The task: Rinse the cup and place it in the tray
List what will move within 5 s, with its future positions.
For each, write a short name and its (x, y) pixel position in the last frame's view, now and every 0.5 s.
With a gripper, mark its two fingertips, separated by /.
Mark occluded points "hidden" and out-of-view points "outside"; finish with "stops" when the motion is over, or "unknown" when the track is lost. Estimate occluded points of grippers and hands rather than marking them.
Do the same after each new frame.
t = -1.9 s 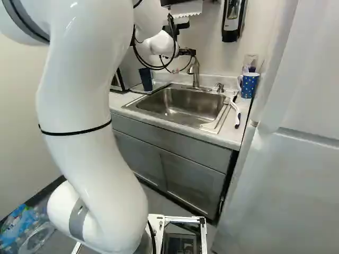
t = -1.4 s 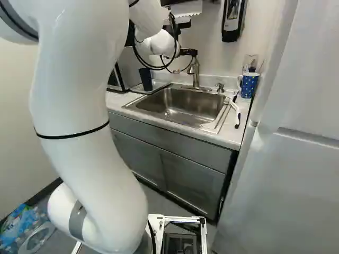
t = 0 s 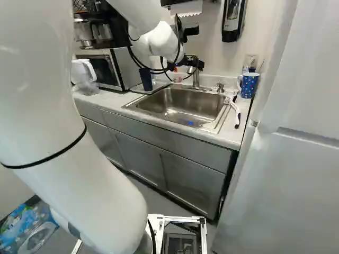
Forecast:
black gripper with orange fingertips: (176, 71)/(201, 71) (174, 79)/(200, 80) (172, 87)/(198, 89) (170, 96)/(196, 97) stops

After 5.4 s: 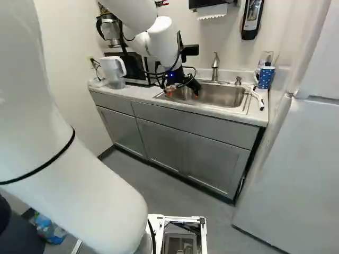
black gripper with orange fingertips: (171, 96)/(197, 97) (171, 96)/(197, 97) (171, 96)/(196, 98) (171, 96)/(196, 98) (171, 96)/(196, 98) (170, 96)/(195, 98) (168, 98)/(193, 100) (165, 100)/(190, 103) (160, 104)/(186, 107) (155, 109)/(181, 111) (151, 114)/(176, 116)

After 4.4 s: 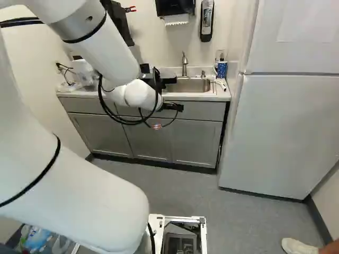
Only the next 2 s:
black gripper with orange fingertips: (156, 108)/(182, 111) (152, 113)/(177, 115) (147, 117)/(172, 119) (145, 119)/(169, 121) (143, 119)/(168, 122)

